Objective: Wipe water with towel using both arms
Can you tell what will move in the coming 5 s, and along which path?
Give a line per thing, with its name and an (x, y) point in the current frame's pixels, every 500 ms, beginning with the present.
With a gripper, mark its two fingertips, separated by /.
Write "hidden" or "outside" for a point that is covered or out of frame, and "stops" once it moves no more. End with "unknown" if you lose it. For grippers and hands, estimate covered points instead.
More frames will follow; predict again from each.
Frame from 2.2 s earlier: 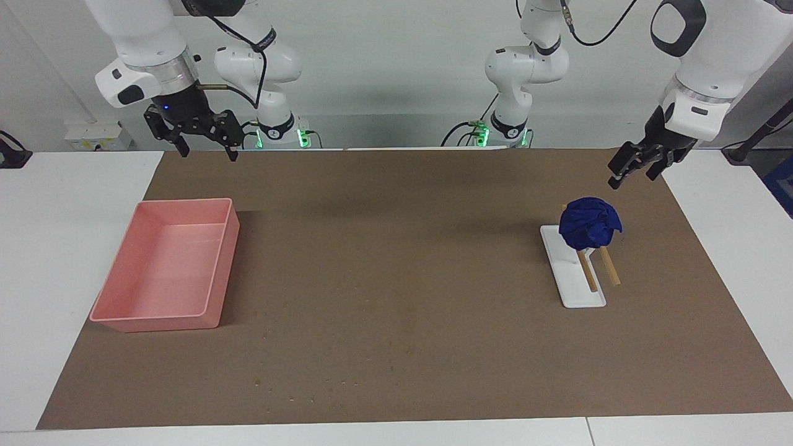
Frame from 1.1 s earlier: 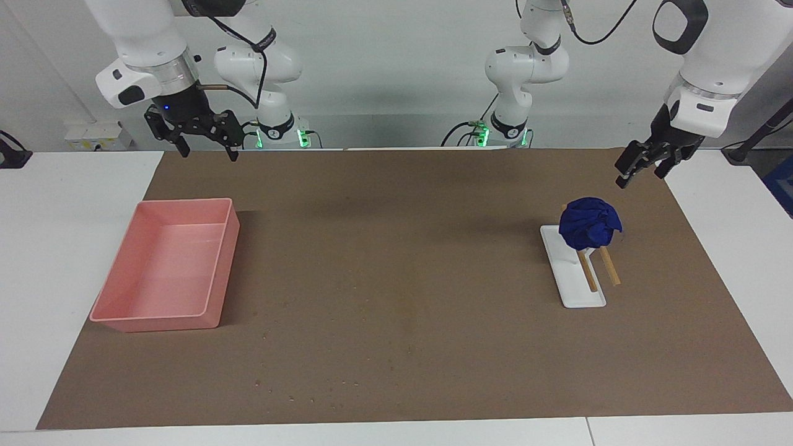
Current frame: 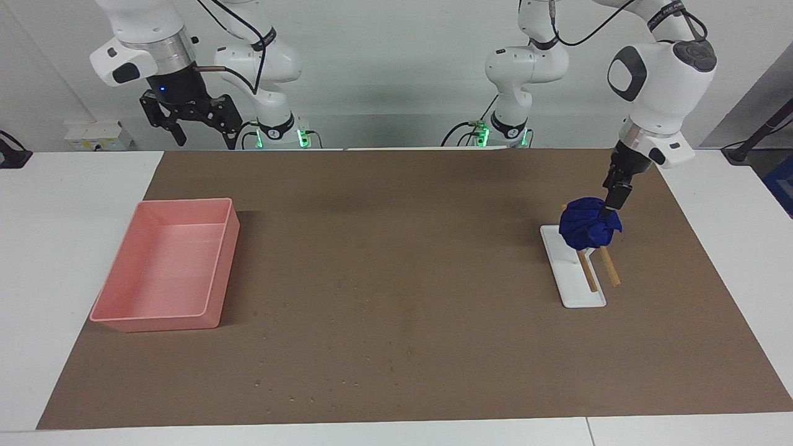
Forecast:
blue towel: (590, 223) (589, 223) (587, 224) (585, 224) (576, 223) (565, 221) (490, 207) (420, 176) (364, 145) (363, 139) (361, 149)
robot's left gripper: (607, 212)/(609, 188) (618, 233)/(611, 207) (607, 238)/(598, 212) (601, 238)/(594, 214) (591, 233)/(589, 225) (577, 220)/(575, 214) (510, 207)/(507, 201) (410, 178)/(407, 172) (367, 140)/(364, 134) (363, 135)/(359, 130) (370, 141)/(365, 135)
robot's right gripper: (185, 143)/(231, 146) (183, 151)/(230, 155) (185, 159)/(231, 163) (190, 157)/(235, 161) (192, 162)/(238, 165) (194, 162)/(239, 166) (257, 154)/(292, 166) (321, 147)/(339, 167) (353, 153)/(363, 176) (345, 149)/(356, 175) (321, 131)/(333, 159)

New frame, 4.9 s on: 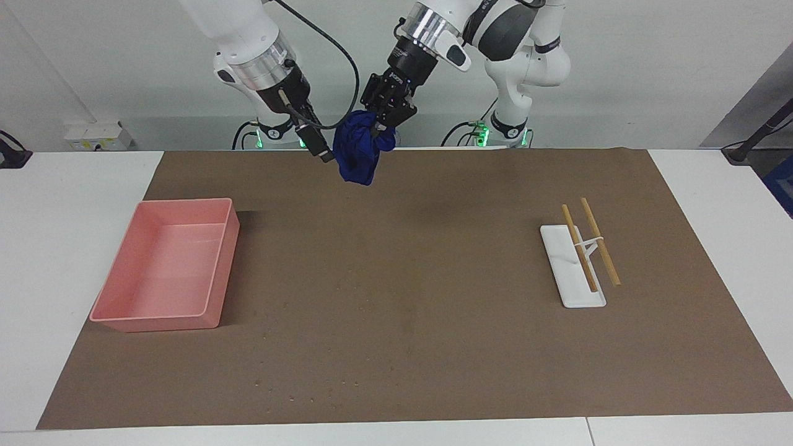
blue towel: (362, 147) (361, 152) (361, 152) (366, 153) (368, 166) (360, 204) (353, 249) (352, 290) (354, 289) (360, 259) (372, 207)
robot's left gripper: (369, 139)/(364, 134) (371, 143)/(366, 138) (371, 143)/(366, 137) (374, 143)/(368, 138) (426, 165)/(399, 143) (473, 184)/(462, 162) (533, 183)/(543, 166) (569, 178)/(600, 169) (588, 191)/(622, 181) (592, 195)/(631, 190) (584, 187)/(624, 183)
robot's right gripper: (319, 131)/(330, 159) (342, 133)/(354, 161) (361, 141)/(369, 165) (367, 152)/(371, 159) (372, 160)/(375, 167) (359, 215)/(362, 221) (354, 282)/(358, 288) (352, 295)/(355, 301) (357, 280)/(361, 286) (363, 237)/(367, 243) (370, 197)/(376, 202)

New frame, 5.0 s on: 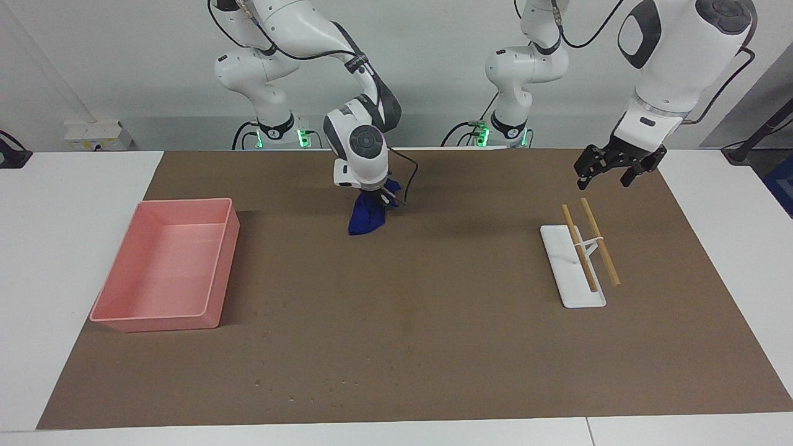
blue towel: (372, 207) (366, 205) (343, 208) (273, 205) (189, 202) (183, 218) (198, 234) stops
robot's right gripper: (371, 198)/(376, 203) (345, 203)/(352, 207) (323, 210)/(330, 213) (268, 197)/(277, 200) (186, 197)/(194, 199) (175, 211)/(187, 215) (158, 205)/(189, 214) (182, 185)/(219, 194) (211, 155)/(254, 164) (200, 157)/(242, 166) (195, 159)/(240, 166)

